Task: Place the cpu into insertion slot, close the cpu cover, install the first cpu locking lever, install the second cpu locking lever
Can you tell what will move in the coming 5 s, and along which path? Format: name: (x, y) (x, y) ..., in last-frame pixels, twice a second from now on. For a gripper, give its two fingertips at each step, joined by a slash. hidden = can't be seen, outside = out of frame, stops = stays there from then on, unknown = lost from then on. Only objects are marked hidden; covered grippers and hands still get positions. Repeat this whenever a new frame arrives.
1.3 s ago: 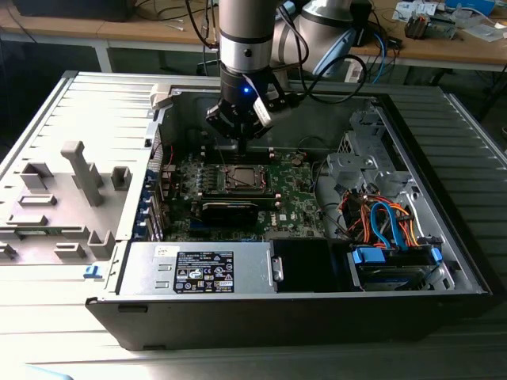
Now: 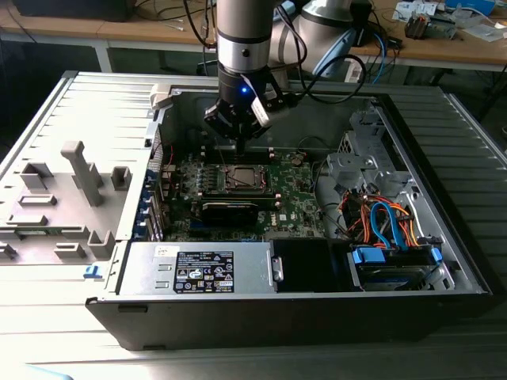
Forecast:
gripper: (241, 153)/(240, 153) (240, 153)/(239, 153) (239, 153)/(238, 153) (238, 153)/(238, 153) (237, 153)/(237, 153) (235, 152)/(234, 152) (233, 152)/(232, 152) (231, 152)/(231, 152) stops

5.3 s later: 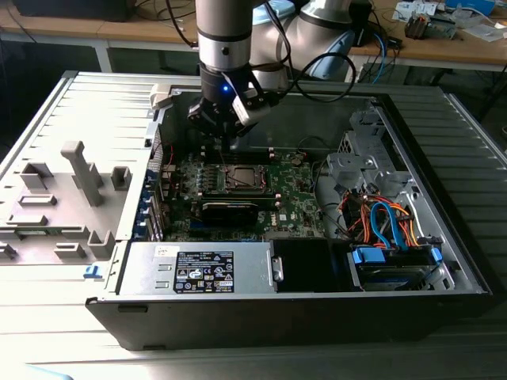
gripper: (227, 152)/(226, 152) (226, 151)/(225, 151) (225, 151)/(225, 151) (224, 151)/(224, 151) (223, 151)/(223, 151) (223, 151)/(223, 151) (222, 151)/(222, 151) (219, 151)/(218, 151) stops

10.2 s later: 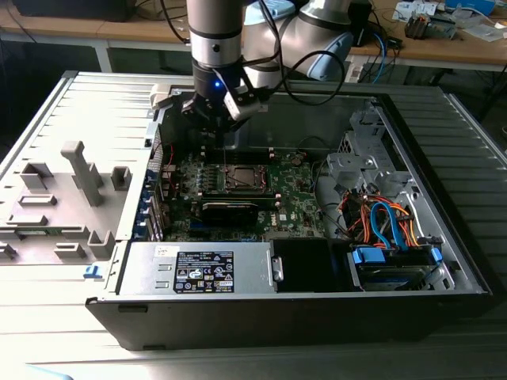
metal cpu locking lever: (224, 151) (225, 151) (225, 150) (226, 150) (226, 150) (226, 150) (226, 150) (229, 152) (241, 158) stops

